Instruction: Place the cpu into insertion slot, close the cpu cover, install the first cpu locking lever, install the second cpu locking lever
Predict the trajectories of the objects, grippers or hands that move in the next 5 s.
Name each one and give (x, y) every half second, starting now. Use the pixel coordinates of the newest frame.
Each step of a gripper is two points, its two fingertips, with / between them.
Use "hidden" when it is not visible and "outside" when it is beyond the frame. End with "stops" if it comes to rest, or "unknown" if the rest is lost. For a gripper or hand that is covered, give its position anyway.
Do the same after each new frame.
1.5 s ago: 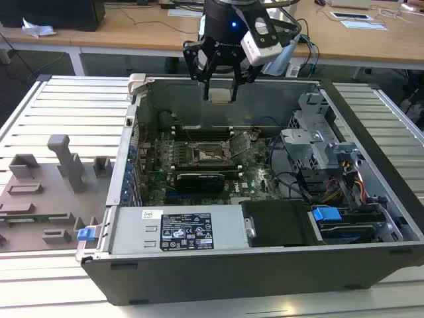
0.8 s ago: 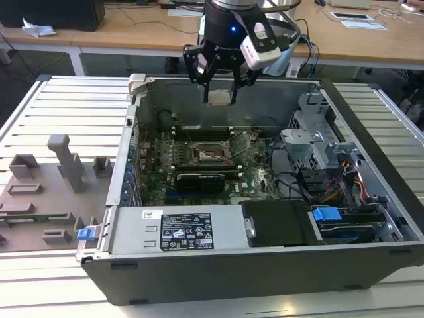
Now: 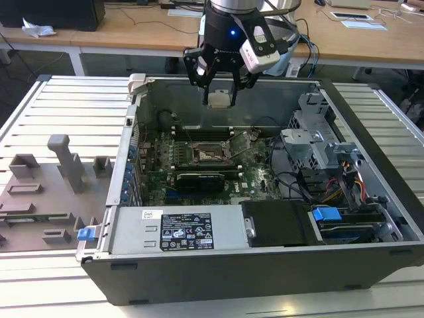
silver CPU chip: (219, 101) (219, 103) (219, 105) (218, 107) (218, 108) (218, 110) (218, 111) (218, 113) (217, 114) stops
gripper: (230, 104)/(207, 103) (229, 107)/(207, 106) (229, 109)/(206, 108) (229, 110)/(206, 109) (229, 112)/(206, 111) (229, 113)/(206, 112) (228, 114)/(206, 113) (228, 115)/(206, 114) (228, 116)/(206, 116) (228, 119)/(206, 118) (229, 120)/(208, 119)

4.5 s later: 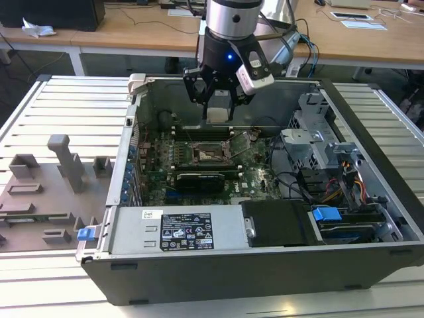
silver CPU chip: (217, 116) (219, 117) (220, 118) (221, 119) (223, 120) (222, 122) (222, 124) (222, 125) (221, 126) (221, 128) (221, 130)
gripper: (228, 119)/(206, 118) (229, 120)/(208, 119) (232, 120)/(211, 119) (232, 122)/(211, 121) (232, 123)/(211, 122) (232, 125)/(211, 124) (232, 127)/(211, 126) (231, 128)/(210, 128) (231, 130)/(210, 129) (231, 131)/(210, 131) (230, 134)/(210, 133)

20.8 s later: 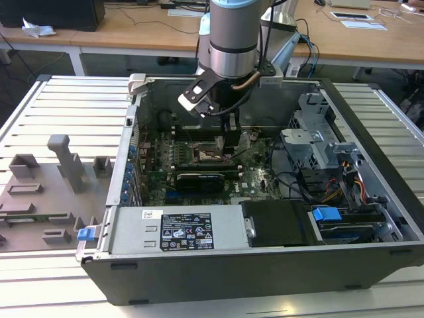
silver CPU chip: (225, 143) (225, 143) (225, 143) (220, 143) (215, 143) (210, 143) stops
gripper: (228, 153)/(225, 139) (227, 153)/(226, 139) (227, 153)/(225, 139) (222, 153)/(220, 139) (217, 153)/(216, 139) (212, 153)/(211, 139) (209, 152)/(208, 137) stops

